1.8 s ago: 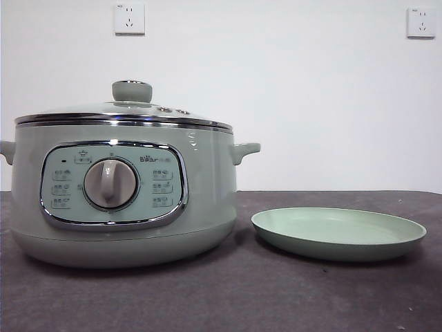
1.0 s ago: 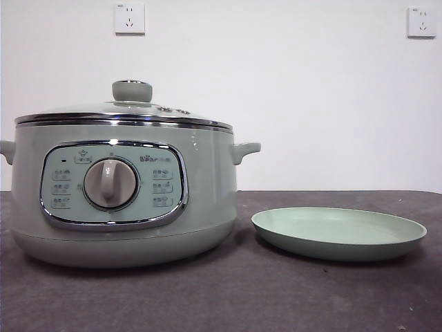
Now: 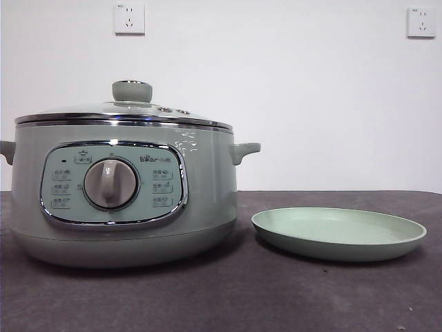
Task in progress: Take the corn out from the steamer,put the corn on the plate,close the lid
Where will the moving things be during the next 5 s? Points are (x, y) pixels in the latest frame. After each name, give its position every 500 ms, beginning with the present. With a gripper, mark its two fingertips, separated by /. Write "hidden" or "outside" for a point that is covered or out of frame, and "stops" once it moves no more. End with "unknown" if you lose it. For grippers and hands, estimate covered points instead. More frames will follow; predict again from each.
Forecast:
glass lid with knob: (124, 109) (124, 109) (124, 109) (124, 109) (124, 109) (124, 108) (114, 83) hidden hidden hidden hidden
left gripper: outside outside (28, 25)/(49, 1) (99, 45)/(137, 18) (118, 102)/(160, 94) (122, 100)/(154, 97) (113, 67)/(145, 64) outside outside outside outside
right gripper: outside (411, 0)/(422, 3) (416, 0)/(429, 21) (414, 0)/(427, 21) (414, 0)/(428, 21) (413, 0)/(426, 21) (371, 0)/(393, 15) (268, 0)/(306, 41) (133, 69)/(185, 90) (126, 135)/(165, 143) (132, 157)/(160, 153)

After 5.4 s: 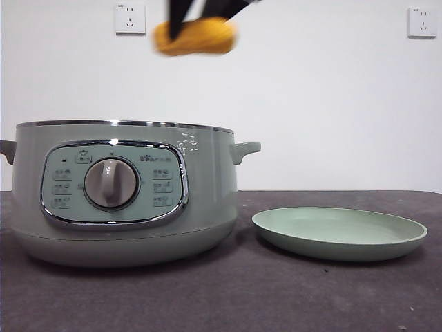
glass lid with knob: hidden hidden hidden hidden hidden (84, 1) (91, 39) (105, 68) (118, 95) (122, 107) (123, 108)
yellow corn cob: (195, 37) (330, 32) (335, 176) (339, 224) stops
left gripper: outside outside outside outside outside outside outside (101, 51)/(135, 46) (116, 82)/(149, 78) (122, 99)/(154, 96) (119, 100)/(156, 95)
right gripper: (172, 40)/(202, 29) (308, 35)/(331, 30) (309, 182)/(337, 171) (315, 228)/(345, 219) (309, 231)/(363, 223) (310, 145)/(365, 147) (329, 55)/(385, 65) (356, 10)/(415, 24) (371, 6)/(432, 19) stops

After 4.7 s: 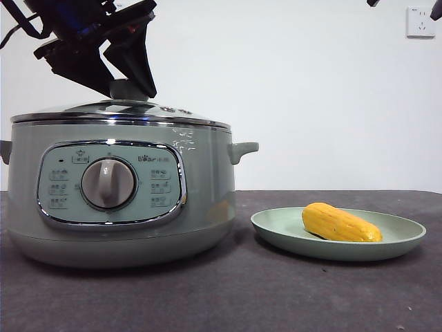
left gripper: (120, 100)/(153, 98) (118, 98)/(157, 93) (108, 60)/(152, 49) (60, 2)/(96, 0) (27, 4)/(50, 0) (8, 22)/(12, 0) (2, 33)/(0, 0) outside outside outside outside
right gripper: (372, 7)/(433, 19) (372, 7)/(433, 19) (372, 7)/(433, 19) (376, 4)/(427, 20) (389, 1)/(425, 30) (404, 0)/(423, 41) (411, 0)/(422, 45) (412, 0)/(423, 46) (412, 0)/(423, 46) stops

